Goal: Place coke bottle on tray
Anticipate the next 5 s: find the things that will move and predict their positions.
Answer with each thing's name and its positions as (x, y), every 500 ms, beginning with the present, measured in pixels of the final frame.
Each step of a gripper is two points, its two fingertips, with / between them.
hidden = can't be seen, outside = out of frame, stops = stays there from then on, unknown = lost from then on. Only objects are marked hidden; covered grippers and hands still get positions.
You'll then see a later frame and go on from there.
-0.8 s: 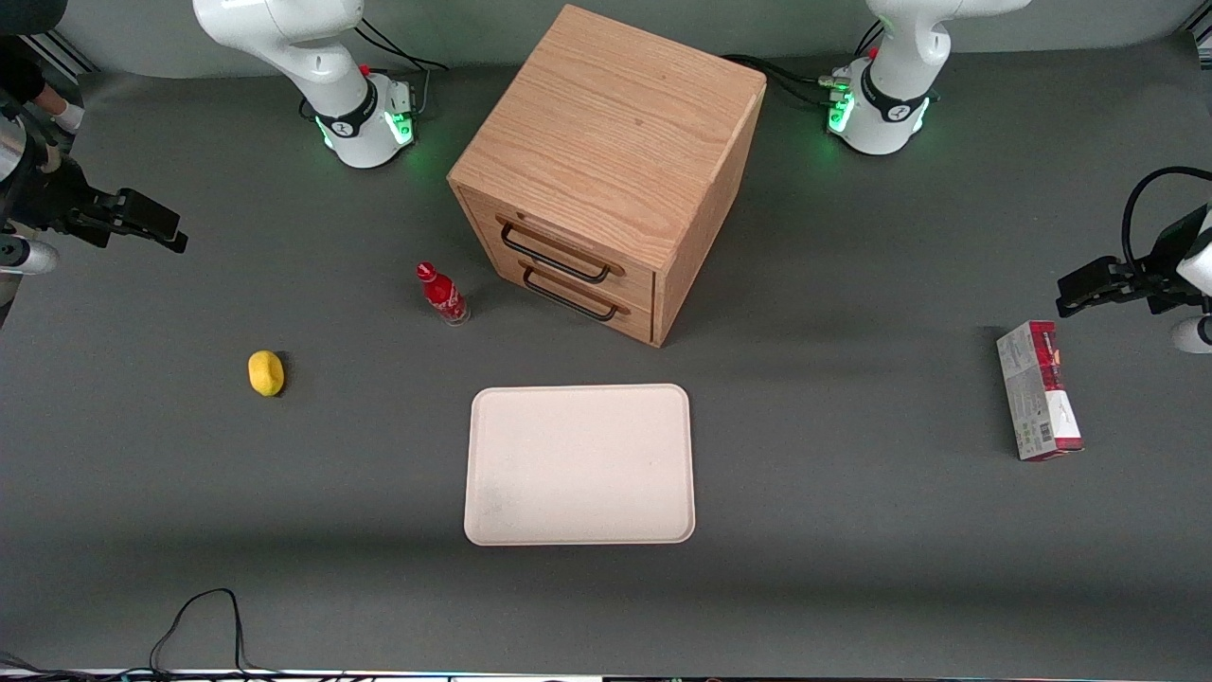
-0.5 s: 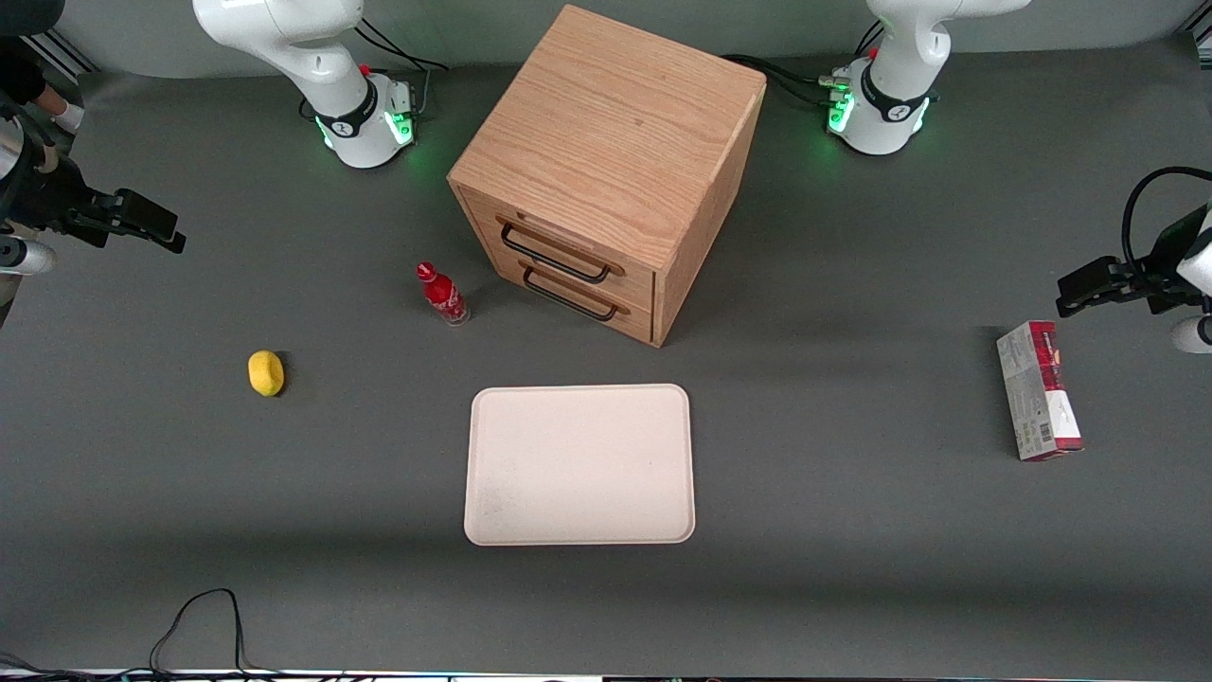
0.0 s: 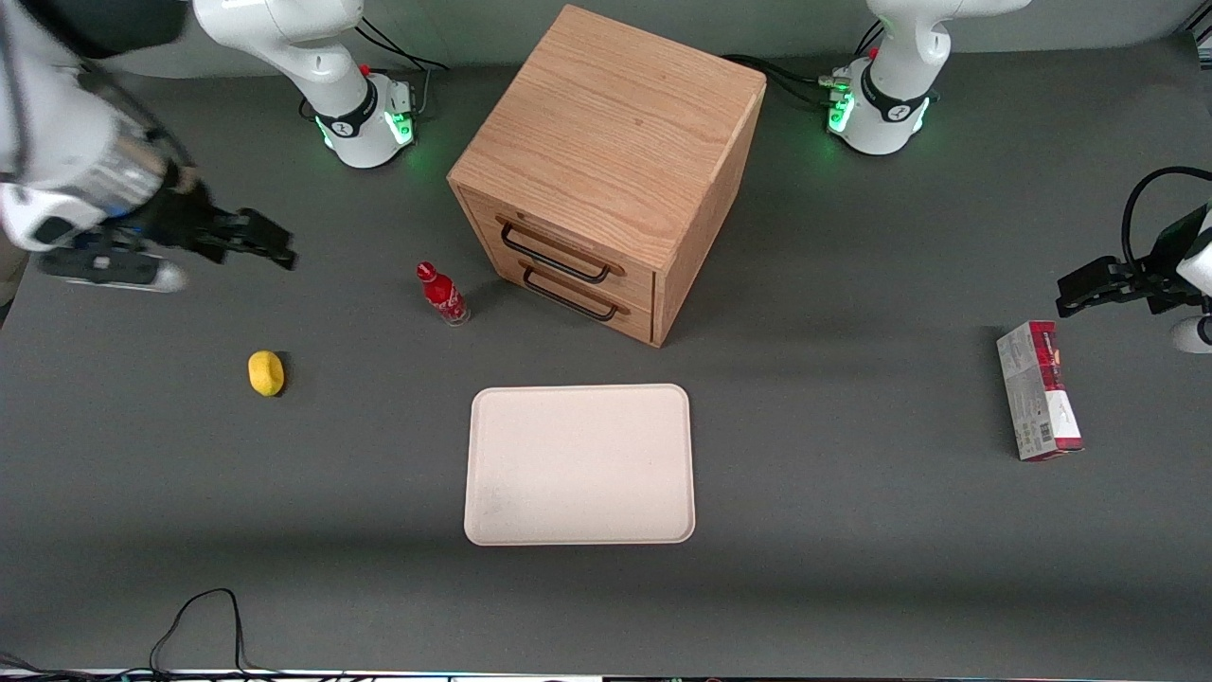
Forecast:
red coke bottle: (441, 292) (441, 292) (441, 292) (441, 292) (441, 292) (441, 294) (425, 298) (380, 321) (368, 380) (415, 448) (463, 489)
gripper: (223, 257)/(287, 262) (344, 261)/(404, 264) (375, 270)/(428, 273) (391, 275)/(441, 276) (402, 276)/(451, 276) (421, 279)/(438, 279) (413, 282)/(431, 283) (342, 291)/(363, 292) (321, 361)/(345, 363) (394, 442)/(416, 442) (440, 480)/(461, 479)

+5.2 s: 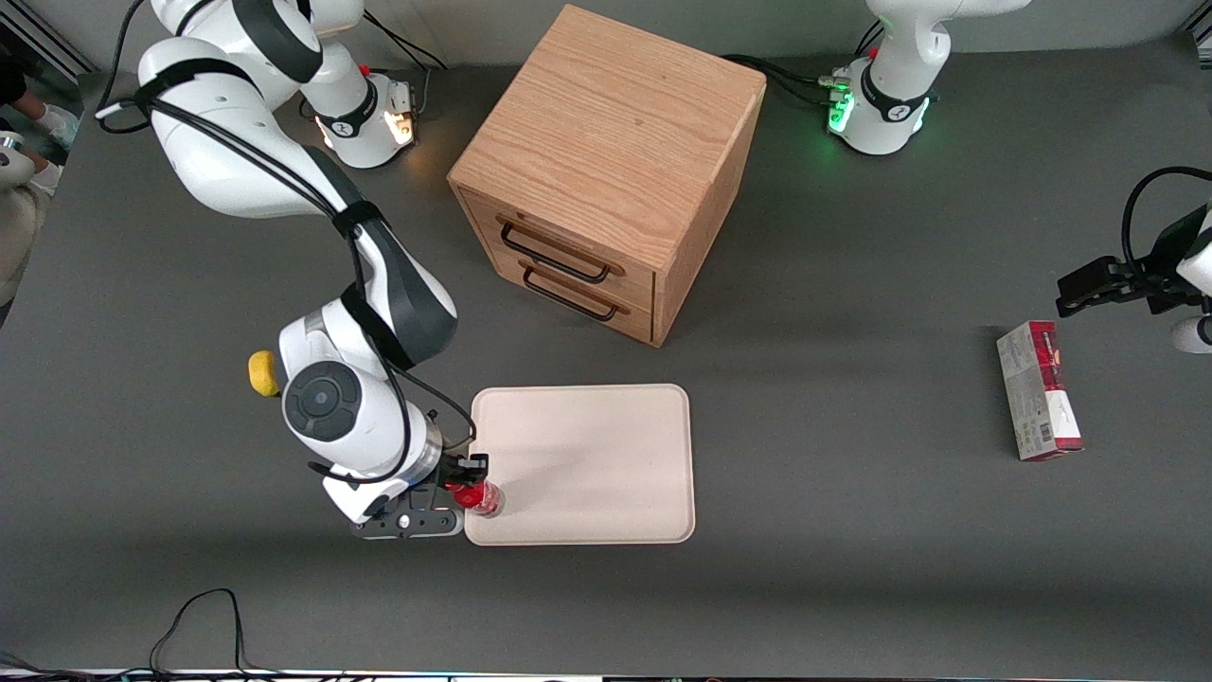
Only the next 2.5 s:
gripper: (451, 483)/(471, 482) (448, 491)/(473, 489) (432, 498)/(491, 493) (349, 450)/(414, 450) (151, 317)/(221, 318) (124, 239)/(194, 239)

